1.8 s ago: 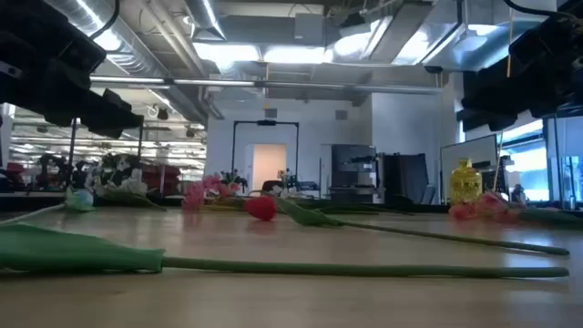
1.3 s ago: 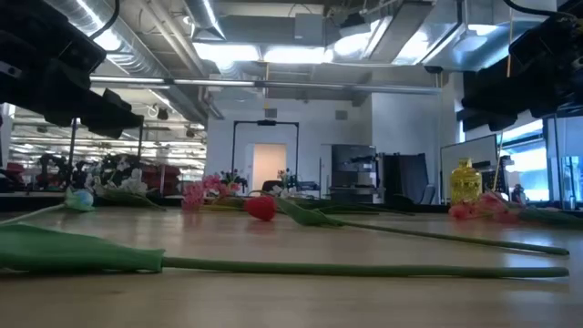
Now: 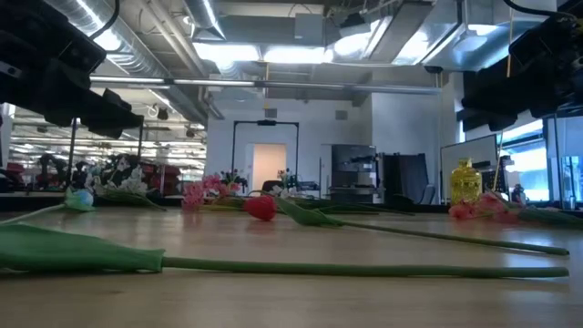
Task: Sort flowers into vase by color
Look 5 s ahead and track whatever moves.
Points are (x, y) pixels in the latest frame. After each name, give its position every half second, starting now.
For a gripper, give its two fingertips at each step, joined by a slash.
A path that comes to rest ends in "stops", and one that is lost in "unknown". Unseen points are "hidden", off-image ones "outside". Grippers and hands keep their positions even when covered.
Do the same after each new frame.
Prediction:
light blue flower with stem: (62, 205) (62, 205) (62, 205) (62, 205) (62, 205) (62, 205) (62, 205) (63, 206) (63, 207) (117, 196) (216, 137)
robot's left gripper: (138, 126)/(118, 118) (138, 126)/(118, 118) (138, 126)/(118, 118) (153, 25)/outside outside (156, 110)/(163, 90) (91, 176)/(110, 168) (67, 182)/(92, 182) (67, 209)/(93, 211) (112, 207)/(113, 207) (247, 120)/(248, 120)
robot's right gripper: (476, 104)/(466, 111) (476, 104)/(466, 111) (476, 104)/(466, 111) (476, 104)/(466, 111) (476, 104)/(466, 111) (476, 105)/(466, 112) (476, 105)/(466, 112) (476, 105)/(466, 112) (476, 105)/(466, 113) (477, 105)/(466, 112) (464, 63)/(456, 73)

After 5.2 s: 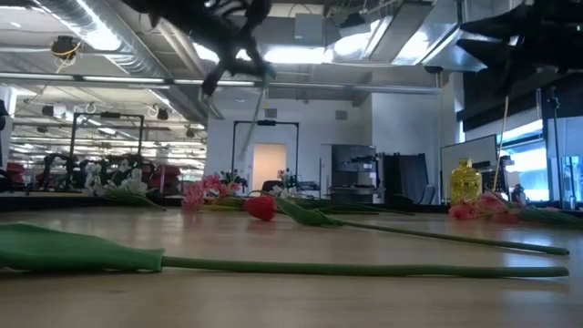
light blue flower with stem: (259, 102) (295, 33) (312, 36) (302, 42) (294, 47) (289, 40) (286, 25) (324, 43) (394, 32) hidden hidden
robot's left gripper: (275, 76)/(275, 76) outside outside outside outside outside outside outside outside outside outside
robot's right gripper: (464, 30)/(461, 44) outside/(418, 10) outside outside outside outside outside outside outside outside outside

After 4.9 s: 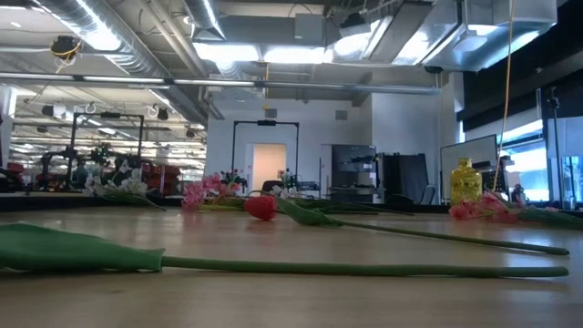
robot's left gripper: outside outside outside outside outside outside (354, 39)/(364, 25) (326, 127)/(335, 119) (314, 173)/(322, 163) (291, 174)/(303, 170) (287, 186)/(291, 188)

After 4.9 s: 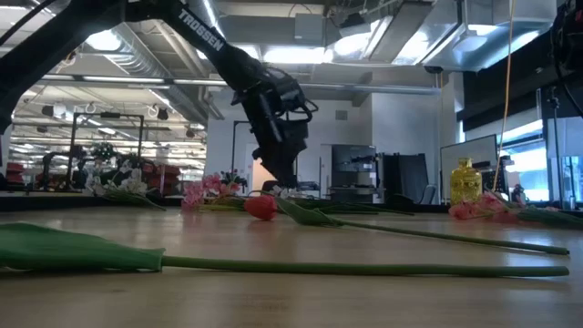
white flower sprig: (319, 201) (319, 202) (315, 202) (310, 202) (307, 202) (307, 202) (307, 202) (306, 203) (295, 203) (284, 202) (278, 202)
pink flower sprig: (228, 196) (228, 196) (220, 196) (211, 196) (205, 196) (205, 196) (205, 196) (205, 196) (199, 196) (193, 196) (189, 195)
robot's left gripper: (287, 184)/(292, 186) (283, 202)/(285, 203) (282, 202)/(282, 202) (296, 149)/(296, 149) (321, 126)/(321, 126) (260, 55)/(264, 50) (208, 19)/(213, 12) (199, 14)/(199, 10) (202, 22)/(202, 18) (199, 11)/(200, 7) (206, 7)/(207, 3)
robot's right gripper: outside outside outside outside/(427, 14) (392, 60)/(401, 72) (331, 99)/(358, 112) (292, 184)/(317, 190) (293, 207)/(309, 211) (284, 192)/(295, 196) (281, 196)/(286, 198) (261, 202)/(280, 210)

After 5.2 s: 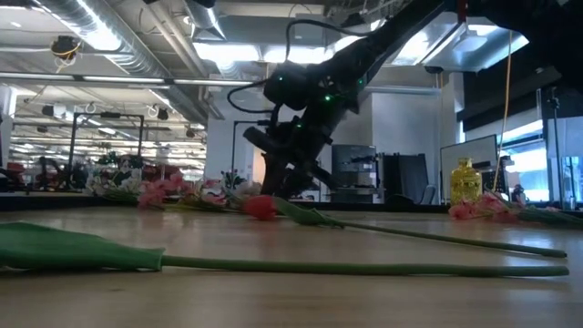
white flower sprig: (277, 202) (255, 108) hidden hidden hidden hidden hidden hidden hidden hidden hidden
robot's left gripper: (212, 9)/(213, 5) outside outside outside outside outside outside outside outside outside outside
robot's right gripper: (262, 200)/(272, 205) (255, 100)/(255, 100) outside outside outside stops

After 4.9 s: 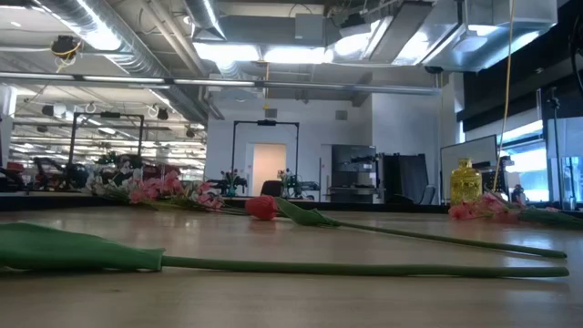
robot's left gripper: outside outside outside outside outside outside outside outside outside outside (142, 48)/(149, 45)
robot's right gripper: outside outside outside outside outside outside outside outside outside outside/(578, 15) (404, 18)/(397, 41)

